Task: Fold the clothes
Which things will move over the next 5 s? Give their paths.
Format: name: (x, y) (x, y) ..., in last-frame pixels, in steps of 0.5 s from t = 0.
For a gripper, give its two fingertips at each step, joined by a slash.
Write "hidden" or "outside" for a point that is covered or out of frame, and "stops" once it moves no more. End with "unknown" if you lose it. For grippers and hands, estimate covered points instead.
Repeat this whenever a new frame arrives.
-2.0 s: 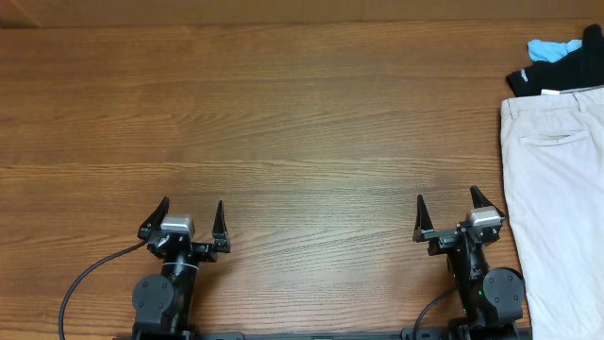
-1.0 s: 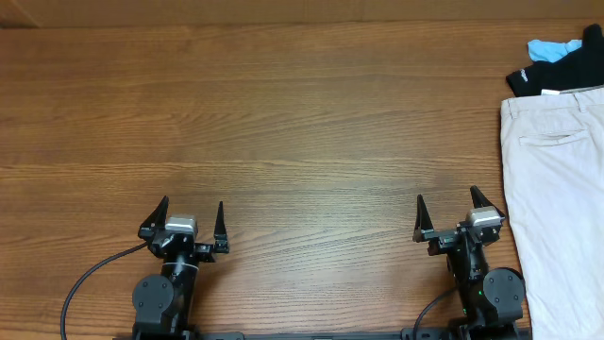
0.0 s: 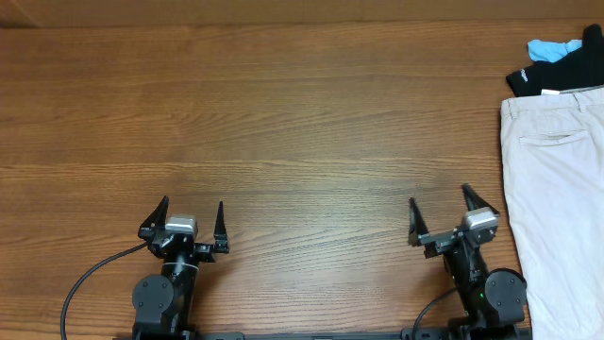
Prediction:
robot's right gripper: (411, 200)/(461, 186) (396, 225)/(446, 188) (436, 156)/(502, 136) (465, 101)/(522, 91) (460, 103)/(510, 92) (475, 120)/(516, 108) (496, 129)/(537, 120) (489, 130)/(527, 122) (504, 128)/(516, 125) (523, 119)/(523, 119) (494, 128)/(524, 123)

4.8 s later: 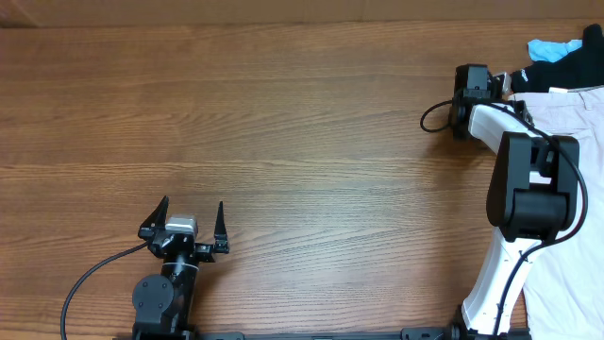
beige shorts: (569, 212) (569, 212) (569, 212) (570, 211) (571, 211) (572, 210) (574, 203) (559, 191) (517, 177) (450, 170) (359, 177)
robot's right gripper: (501, 129)/(529, 124) (494, 126)/(522, 122) (513, 125)/(535, 125) (521, 123)/(528, 124) (525, 124)/(526, 124) (531, 118)/(534, 119) (535, 118)/(536, 118) (571, 97)/(572, 98) (506, 71)/(507, 72) (328, 95)/(329, 95) (229, 158)/(230, 158)

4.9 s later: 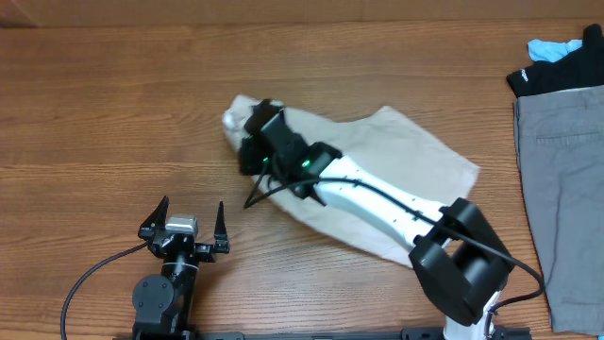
beige shorts: (363, 176) (330, 187) (311, 194) (311, 194) (313, 192) (315, 187) (317, 183) stops
robot's left gripper: (168, 198)/(220, 203) (168, 198)/(220, 203) (168, 198)/(220, 203) (168, 198)/(220, 203) (168, 198)/(220, 203) (168, 198)/(220, 203) (168, 198)/(220, 203) (168, 198)/(220, 203) (168, 198)/(220, 203) (184, 185)/(237, 203) (198, 147)/(248, 169)
robot's right gripper: (239, 154)/(240, 154) (211, 170)/(236, 167) (338, 110)/(376, 122) (417, 165)/(417, 166) (418, 186)/(418, 186) (412, 184)/(413, 185) (422, 141)/(422, 141) (438, 118)/(438, 118) (427, 111)/(447, 127) (427, 104)/(465, 134) (427, 101)/(465, 131)

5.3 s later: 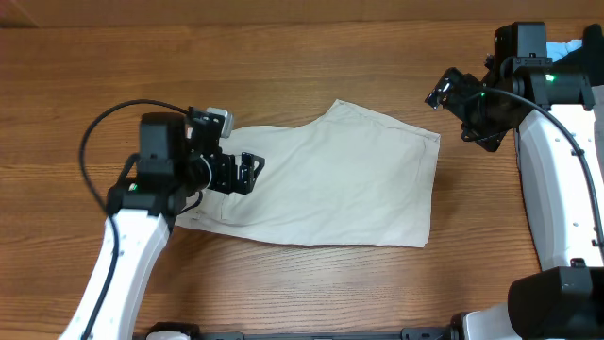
beige shorts: (318, 181) (318, 181) (314, 180) (295, 176) (273, 172) (269, 176) (264, 182) (264, 182) (264, 182) (265, 182) (277, 181)
robot's left gripper: (221, 152)/(262, 161) (237, 184)/(250, 184) (237, 188)/(237, 188) (216, 182)/(216, 182) (196, 188)/(196, 188) (195, 191)/(195, 191) (176, 216)/(202, 188) (173, 209)/(200, 186) (172, 194)/(201, 169) stops
robot's right gripper: (427, 101)/(465, 131) (427, 100)/(465, 129) (427, 101)/(465, 131) (427, 104)/(465, 134) (427, 107)/(466, 136) (386, 133)/(424, 149) (381, 162)/(390, 165) (352, 164)/(353, 164) (344, 178)/(344, 178) (358, 179)/(358, 179) (365, 179)/(365, 179)

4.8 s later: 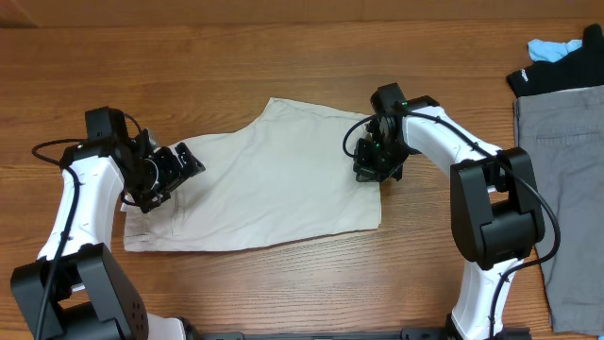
beige shorts: (265, 182) (301, 178) (308, 178) (313, 178) (317, 178) (319, 174) (320, 171) (320, 171) (323, 171) (327, 173) (283, 171)
robot's left gripper: (170, 195)/(203, 168) (169, 194)/(202, 168) (159, 205)/(194, 178) (169, 206)/(201, 183) (192, 183)/(193, 183) (183, 175)/(194, 167) (153, 170)/(188, 147) (174, 169)/(207, 153) (196, 161)/(226, 148) (223, 157)/(224, 157) (166, 173)/(167, 173)
robot's right gripper: (360, 180)/(360, 180) (395, 173)/(395, 173) (402, 173)/(402, 173) (399, 171)/(405, 174) (382, 158)/(415, 180) (380, 157)/(415, 179) (395, 145)/(435, 164) (418, 120)/(463, 141) (416, 115)/(461, 137) (414, 114)/(458, 136) (412, 111)/(456, 132)

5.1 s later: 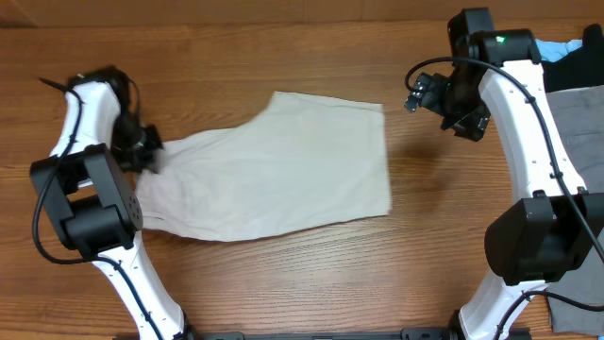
beige shorts: (274, 171) (255, 160) (269, 157) (254, 154) (240, 151) (247, 147) (256, 145) (265, 144) (278, 144) (284, 145) (286, 145)
robot's left gripper: (148, 170)/(149, 169) (148, 122)/(149, 121) (211, 107)/(212, 107) (188, 87)/(189, 86) (139, 109)/(140, 108) (171, 97)/(173, 97) (192, 95)/(193, 95) (220, 85)/(221, 83) (263, 87)/(265, 86) (295, 104)/(298, 103) (310, 123)/(316, 121)
robot's right gripper: (410, 113)/(453, 134) (374, 146)/(414, 163) (358, 166)/(396, 181) (348, 172)/(385, 186) (344, 165)/(383, 178) (330, 158)/(365, 167) (343, 165)/(343, 165) (343, 164)/(343, 164) (343, 169)/(343, 169) (343, 169)/(343, 169) (357, 163)/(357, 163)

